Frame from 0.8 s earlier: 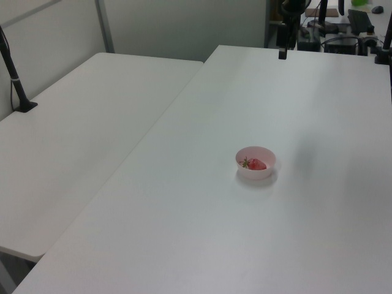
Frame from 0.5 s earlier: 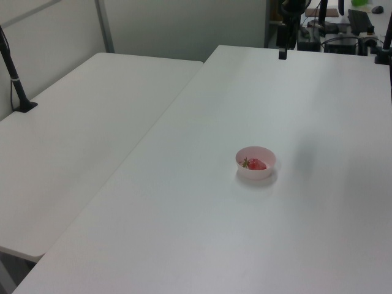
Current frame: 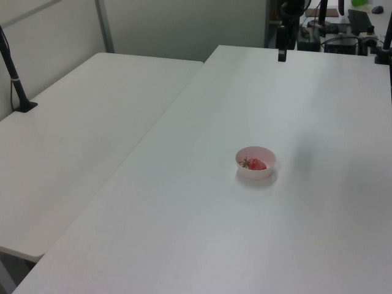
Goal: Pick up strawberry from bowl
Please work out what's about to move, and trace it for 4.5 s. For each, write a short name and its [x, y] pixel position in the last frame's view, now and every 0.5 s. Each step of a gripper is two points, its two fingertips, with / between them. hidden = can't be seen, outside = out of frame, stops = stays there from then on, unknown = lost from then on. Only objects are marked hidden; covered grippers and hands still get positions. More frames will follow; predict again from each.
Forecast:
red strawberry: [254, 165] [254, 165] [254, 165] [254, 165] [252, 166] [247, 161] [243, 132] [255, 116] [262, 119] [260, 126]
gripper: [290, 51]/[282, 63] [261, 103]/[258, 118] [255, 132]/[253, 146] [254, 153]/[254, 168] [254, 163]/[254, 178] [252, 164]/[252, 173] [243, 134]/[242, 142] [264, 108]/[262, 115] [269, 114]/[266, 125] [281, 57]/[275, 70]

